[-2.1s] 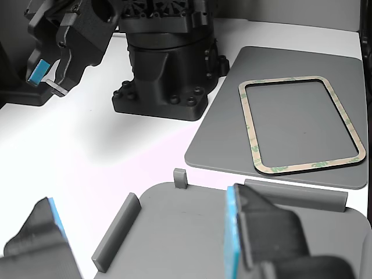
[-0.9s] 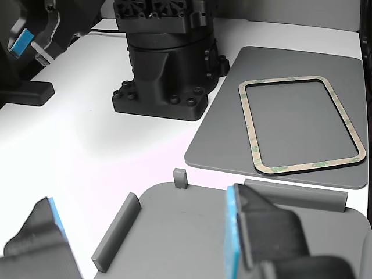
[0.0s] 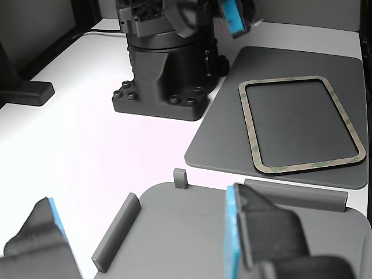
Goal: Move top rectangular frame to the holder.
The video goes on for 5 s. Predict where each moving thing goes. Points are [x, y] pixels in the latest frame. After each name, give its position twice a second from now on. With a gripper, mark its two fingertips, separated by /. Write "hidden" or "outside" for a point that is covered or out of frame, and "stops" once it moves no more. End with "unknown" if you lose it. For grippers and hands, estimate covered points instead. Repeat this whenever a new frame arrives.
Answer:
left gripper: [238, 36]/[255, 26] [265, 63]/[279, 62] [292, 91]/[304, 98] [319, 118]/[328, 134] [322, 132]/[335, 151] [326, 145]/[340, 165] [328, 153]/[340, 173] [328, 157]/[339, 174] [329, 156]/[337, 171] [329, 152]/[337, 166] [288, 147]/[296, 159]

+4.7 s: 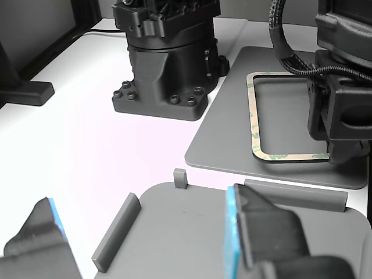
rectangular frame with tan tape: [303, 115] [289, 130] [276, 144] [263, 159] [245, 196] [228, 232] [229, 235] [231, 237] [232, 240] [233, 243] [234, 246]
left gripper: [330, 150]/[337, 164] [260, 146]/[269, 157] [190, 141]/[202, 149] [120, 137]/[134, 142] [100, 177]/[113, 183] [80, 217]/[92, 225] [87, 224]/[99, 232] [93, 230]/[106, 239] [97, 234]/[109, 243] [99, 238]/[112, 246] [91, 229]/[106, 239]

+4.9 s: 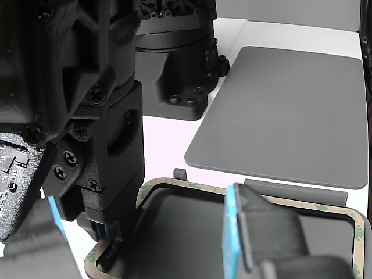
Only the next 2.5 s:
rectangular frame with tan tape: [234, 245] [237, 249] [239, 252] stops
left gripper: [101, 241]/[114, 249] [51, 182]/[75, 201] [13, 132]/[45, 158] [23, 117]/[53, 136] [32, 101]/[62, 114] [40, 89]/[69, 96]

